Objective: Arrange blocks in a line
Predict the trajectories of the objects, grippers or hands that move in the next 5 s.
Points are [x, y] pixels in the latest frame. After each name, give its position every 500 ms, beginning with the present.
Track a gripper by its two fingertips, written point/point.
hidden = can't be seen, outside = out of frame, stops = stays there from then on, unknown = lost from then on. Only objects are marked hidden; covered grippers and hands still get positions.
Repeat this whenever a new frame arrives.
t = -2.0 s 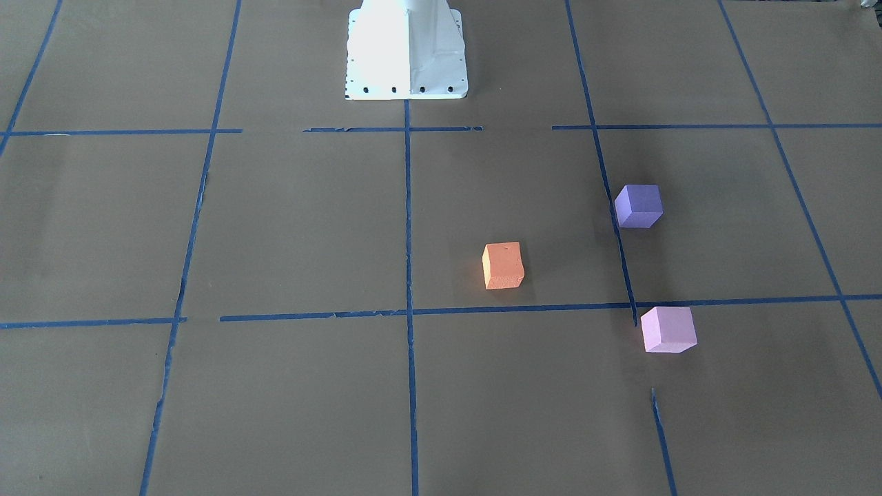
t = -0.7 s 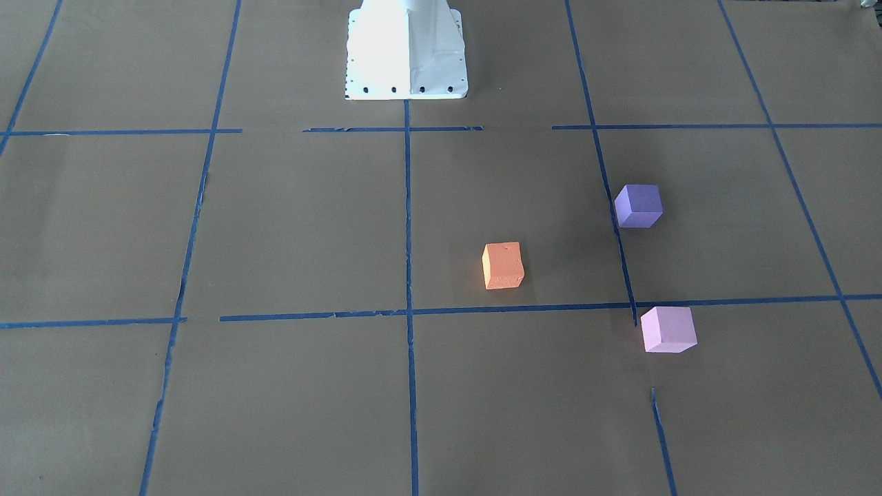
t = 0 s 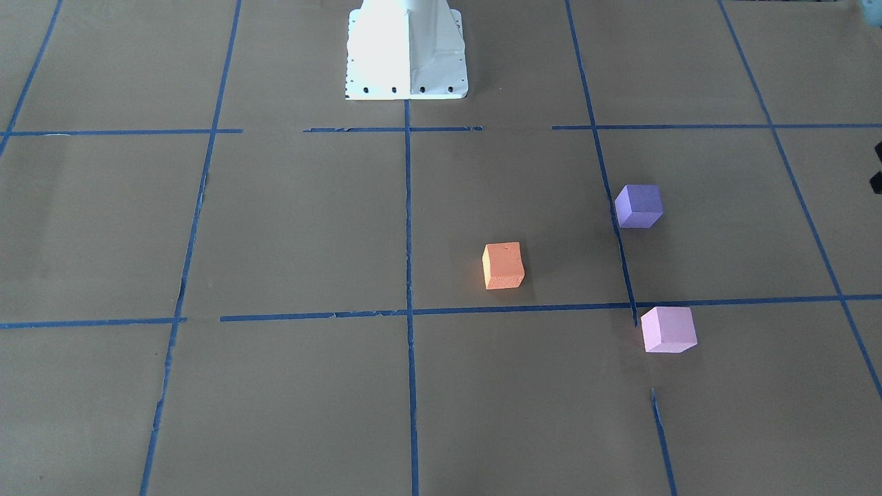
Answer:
orange block: [503, 266] [503, 266] [503, 266] [503, 266] [503, 266] [503, 266] [503, 266] [503, 266] [503, 261] [503, 256] [560, 258]
black robot gripper: outside outside outside [526, 220]/[578, 217] [505, 240]/[553, 239] [484, 260]/[528, 260] [482, 264]/[524, 264] [484, 266]/[522, 266] [484, 260]/[522, 260] [484, 255]/[522, 255] [540, 256]/[580, 256]

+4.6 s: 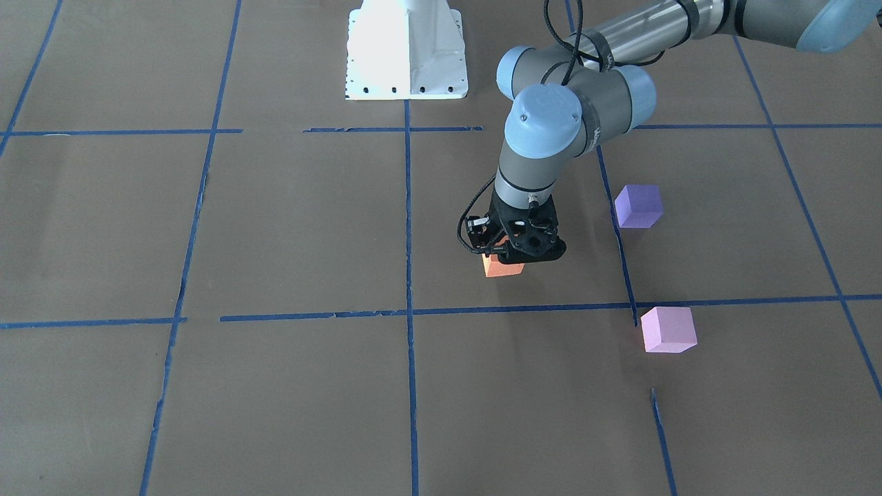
orange block: [503, 255] [573, 259] [637, 264] [649, 268] [656, 266] [661, 262] [659, 259] [656, 257] stops
black robot gripper: [484, 254]/[522, 254] [554, 256]/[593, 257] [617, 259]/[657, 261] [631, 261]/[667, 268] [638, 260]/[673, 269] [644, 257]/[677, 267] [642, 254]/[675, 265] [638, 251]/[674, 263] [633, 250]/[674, 262] [682, 248]/[722, 258] [764, 247]/[799, 252]

